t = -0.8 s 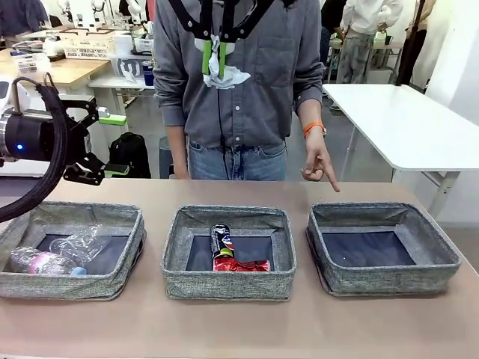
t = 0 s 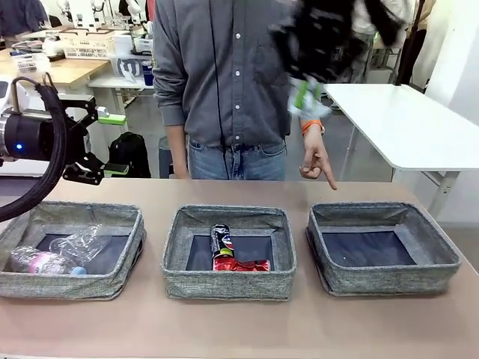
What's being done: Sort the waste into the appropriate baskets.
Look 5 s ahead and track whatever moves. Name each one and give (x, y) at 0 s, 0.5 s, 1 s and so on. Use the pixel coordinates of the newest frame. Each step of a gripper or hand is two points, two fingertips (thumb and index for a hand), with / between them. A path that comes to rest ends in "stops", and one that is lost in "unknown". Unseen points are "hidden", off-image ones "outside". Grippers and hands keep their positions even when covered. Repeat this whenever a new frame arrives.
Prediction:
crumpled white tissue: (308, 102) (343, 155) (370, 199) (368, 212) (368, 205) (347, 248) (342, 259) stops
hand on the left: (189, 191)/(184, 203) (189, 191)/(184, 203) (189, 191)/(184, 203) (189, 191)/(184, 203) (189, 191)/(184, 203) (189, 191)/(184, 203) (186, 192)/(181, 204) (178, 192)/(173, 204) (171, 192)/(167, 204) (168, 193)/(162, 205) (180, 191)/(176, 203)
hand on the right: (302, 171)/(335, 189) (302, 170)/(336, 188) (302, 168)/(336, 186) (300, 168)/(334, 185) (300, 168)/(333, 186) (301, 168)/(334, 187) (276, 165)/(289, 175) (266, 185)/(270, 197) (261, 189)/(265, 200) (260, 192)/(263, 204) (266, 194)/(270, 206)
robot's right gripper: (301, 107)/(295, 106) (366, 203)/(360, 201) (366, 202)/(361, 201) (368, 216)/(363, 216) (382, 208)/(351, 201) (384, 206)/(351, 199) (381, 204)/(346, 193) (340, 168)/(327, 128) (334, 163)/(327, 117) stops

